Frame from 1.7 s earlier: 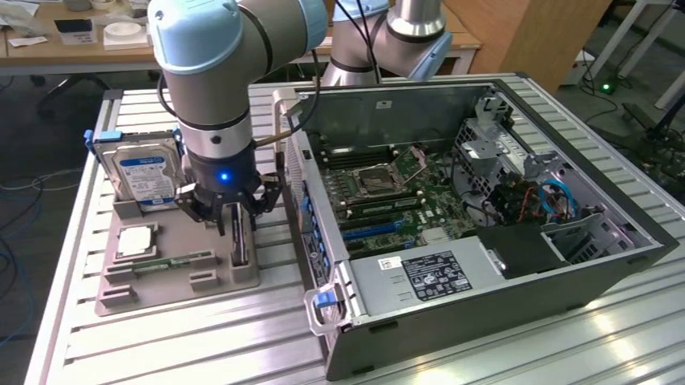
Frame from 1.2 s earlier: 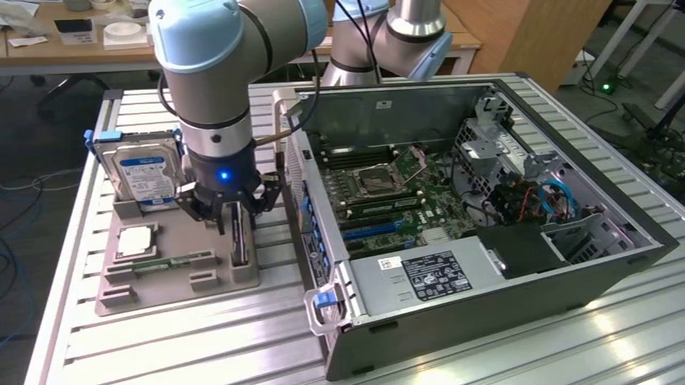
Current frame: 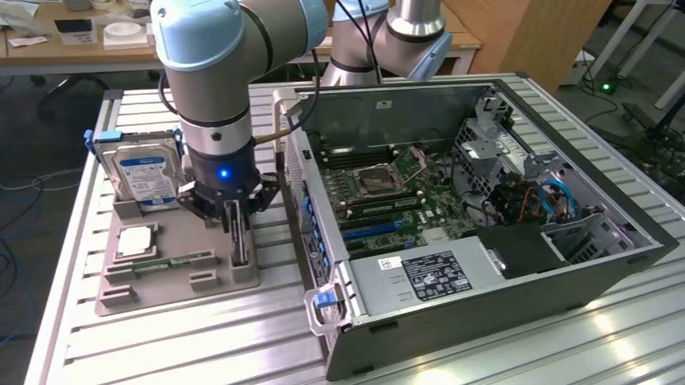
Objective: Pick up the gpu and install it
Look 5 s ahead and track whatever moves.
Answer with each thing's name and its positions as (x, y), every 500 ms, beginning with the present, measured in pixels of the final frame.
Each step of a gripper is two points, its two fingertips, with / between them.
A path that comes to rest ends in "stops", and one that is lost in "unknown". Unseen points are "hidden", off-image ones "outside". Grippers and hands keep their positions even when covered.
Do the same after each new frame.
graphics card: (238, 220) (237, 220) (237, 220) (237, 220) (236, 218) (235, 216) (235, 214) (234, 212) (232, 203) (231, 197) (229, 189)
gripper: (248, 226)/(225, 229) (246, 226)/(227, 229) (243, 227)/(231, 228) (243, 227)/(231, 228) (243, 227)/(231, 228) (243, 226)/(231, 228) (242, 224)/(230, 225) (241, 217)/(229, 219) (240, 209)/(227, 210) (239, 203)/(226, 205) (238, 195)/(224, 196)

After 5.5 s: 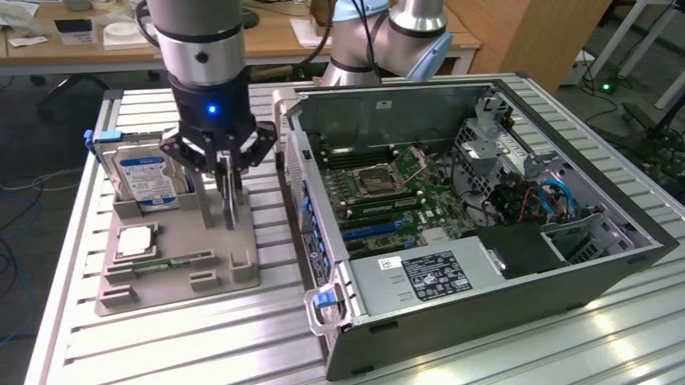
graphics card: (228, 180) (226, 167) (224, 155) (222, 143) (220, 132) (218, 121) (216, 112) (215, 107) (220, 105) (226, 104) (232, 104)
gripper: (237, 186)/(222, 187) (235, 175)/(221, 177) (233, 163)/(218, 165) (231, 151)/(216, 152) (230, 139)/(214, 141) (228, 128)/(212, 129) (226, 117)/(209, 118) (226, 114)/(209, 115) (226, 114)/(209, 115) (229, 113)/(212, 114) (242, 113)/(225, 113)

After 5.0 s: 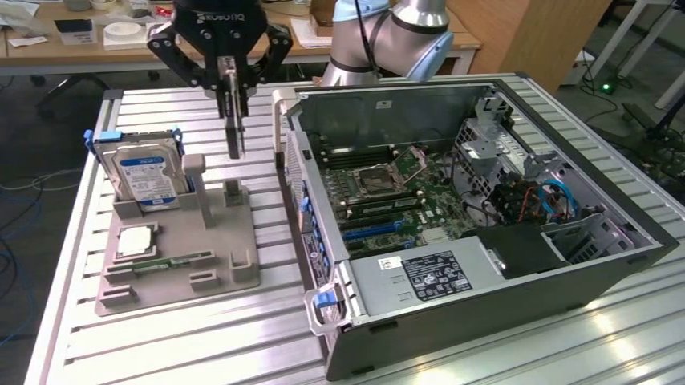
graphics card: (232, 104) (247, 103) (259, 102) (270, 101) (281, 101) (294, 100) (308, 99) (321, 98) (334, 98) (348, 97) (362, 96)
gripper: (242, 113)/(225, 113) (254, 112)/(238, 113) (264, 111)/(248, 112) (275, 110)/(259, 111) (286, 109)/(271, 110) (300, 108)/(285, 109) (310, 107)/(295, 108) (322, 106)/(307, 107) (335, 105)/(321, 106) (348, 105)/(333, 105) (359, 104)/(345, 104)

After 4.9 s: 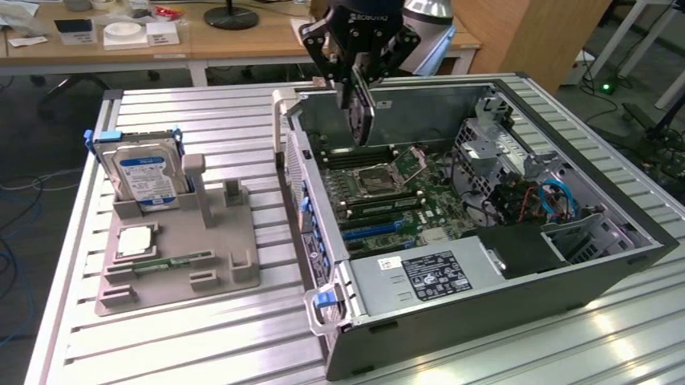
graphics card: (359, 96) (372, 95) (381, 94) (394, 93) (410, 93) (426, 91) (438, 90) (447, 90) stops
gripper: (357, 104)/(343, 105) (368, 103)/(354, 104) (378, 102)/(364, 103) (392, 101)/(379, 102) (402, 101)/(389, 101) (420, 99)/(407, 100) (430, 99)/(417, 99) (440, 98)/(428, 99) stops

